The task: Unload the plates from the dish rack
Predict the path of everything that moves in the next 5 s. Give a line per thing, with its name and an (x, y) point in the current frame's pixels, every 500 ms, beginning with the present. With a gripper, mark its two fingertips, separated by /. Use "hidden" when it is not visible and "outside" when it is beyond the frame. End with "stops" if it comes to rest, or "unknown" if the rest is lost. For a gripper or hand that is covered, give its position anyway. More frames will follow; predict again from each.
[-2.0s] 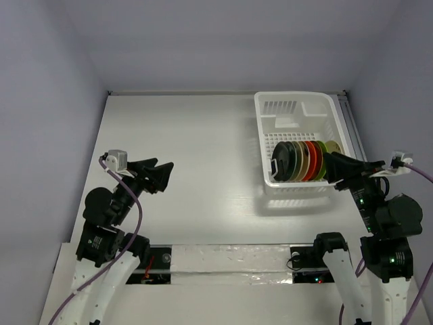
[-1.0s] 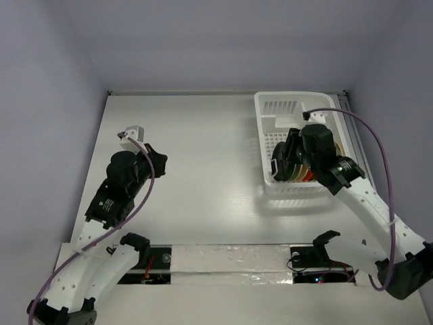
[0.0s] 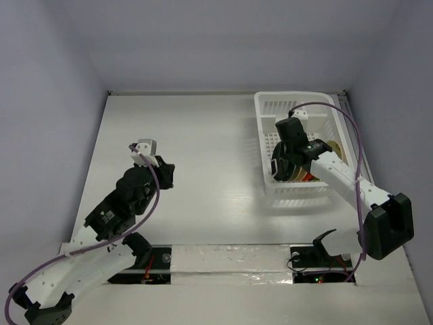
black plate: (283, 161) (285, 160) (280, 141) (225, 135) (171, 168) stops
blue patterned plate: (289, 161) (289, 161) (289, 161) (289, 161) (289, 161) (289, 161) (289, 161) (289, 161) (289, 161) (287, 150) (256, 128)
left gripper: (162, 159)/(175, 166) (153, 154)/(169, 161) (150, 150)/(170, 158) (142, 150)/(163, 156) (134, 152)/(158, 155) (133, 153)/(156, 155) stops
right gripper: (281, 156)/(289, 157) (283, 155)/(287, 156) (287, 139)/(291, 140) (240, 132)/(242, 135) (183, 157)/(185, 161) (199, 156)/(203, 162) (288, 145)/(294, 149) (287, 156)/(294, 158) (288, 157)/(292, 157) (287, 148)/(290, 149) (270, 129)/(272, 131)

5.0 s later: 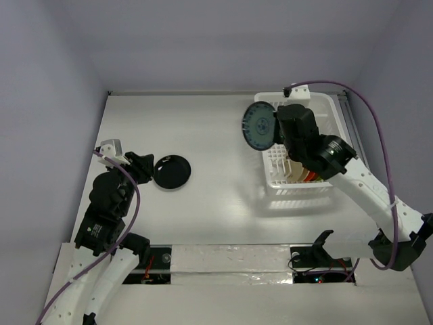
blue patterned plate: (260, 126) (203, 149) (169, 166) (169, 171) stops
cream plate with small motifs: (295, 162) (295, 162) (295, 162) (295, 162) (295, 162) (295, 162) (296, 160) (297, 156) (264, 136) (203, 152) (169, 169)
right gripper: (274, 127)/(276, 130) (217, 146)/(219, 149) (180, 160)/(185, 163) (199, 159)/(202, 164) (286, 149)/(293, 154) (293, 154)/(302, 157) (294, 156)/(299, 157) (294, 154)/(298, 155) (273, 137)/(275, 140) (218, 149)/(220, 152) (181, 163)/(186, 166)

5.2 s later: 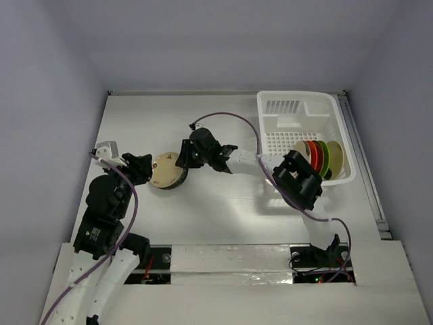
cream plate with dark patch: (301, 160) (301, 160) (301, 160) (301, 160) (301, 160) (300, 156) (275, 146) (204, 138) (169, 164) (169, 169) (168, 171)
right gripper: (176, 165)/(184, 168) (205, 152)/(208, 160) (285, 150)/(293, 154) (301, 155)/(308, 158) (298, 157)/(304, 159) (296, 154)/(300, 154) (275, 144)/(278, 145) (218, 132)/(220, 135) (180, 159)/(184, 162) (191, 158)/(197, 164) (244, 153)/(248, 160)

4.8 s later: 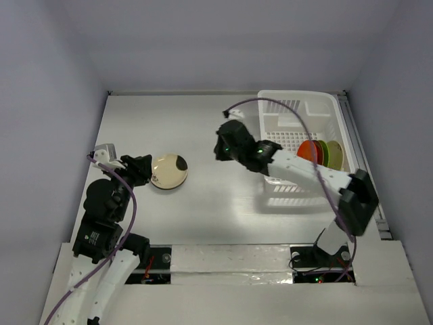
orange plate: (306, 160) (306, 160) (306, 160) (308, 158) (303, 143) (271, 134) (220, 152) (170, 169) stops
right gripper: (214, 151)/(217, 159) (287, 156)/(294, 160) (303, 157)/(310, 159) (306, 156)/(311, 157) (305, 144)/(309, 146) (279, 139)/(283, 141) (230, 151)/(235, 154) (182, 164)/(188, 167) (282, 144)/(288, 148) (307, 156)/(315, 159) (309, 156)/(314, 158)

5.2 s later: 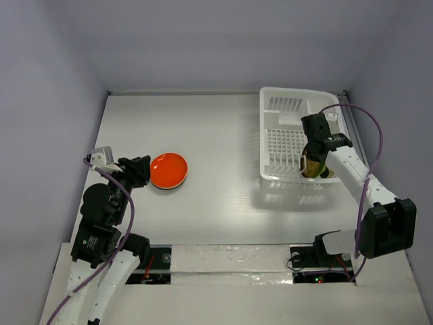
yellow patterned plate with brown rim: (311, 158) (300, 141) (237, 139) (171, 166) (169, 170) stops
lime green plate: (317, 158) (314, 158) (314, 158) (314, 158) (314, 158) (314, 158) (314, 158) (314, 157) (299, 139) (237, 140) (168, 166)
right gripper: (309, 156)/(314, 158) (305, 144)/(308, 146) (254, 141)/(256, 144) (185, 162)/(189, 165) (205, 152)/(210, 159) (279, 145)/(284, 152) (314, 150)/(321, 154) (312, 155)/(316, 156) (301, 144)/(304, 145) (248, 144)/(251, 146) (181, 163)/(186, 166)

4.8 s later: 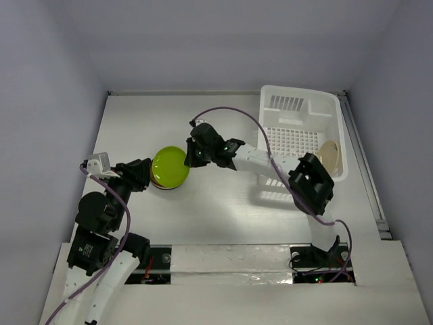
cream plate with dark patch: (327, 159) (327, 159) (327, 159) (327, 159) (327, 159) (329, 159) (327, 156) hidden (258, 128) (205, 148) (165, 167)
right gripper: (185, 162)/(187, 165) (176, 164)/(184, 167) (229, 151)/(236, 155) (308, 148)/(315, 155) (323, 152)/(332, 157) (323, 152)/(331, 155) (319, 152)/(324, 153) (304, 134)/(309, 136) (265, 133)/(270, 135) (217, 152)/(223, 154) (179, 169)/(186, 171)

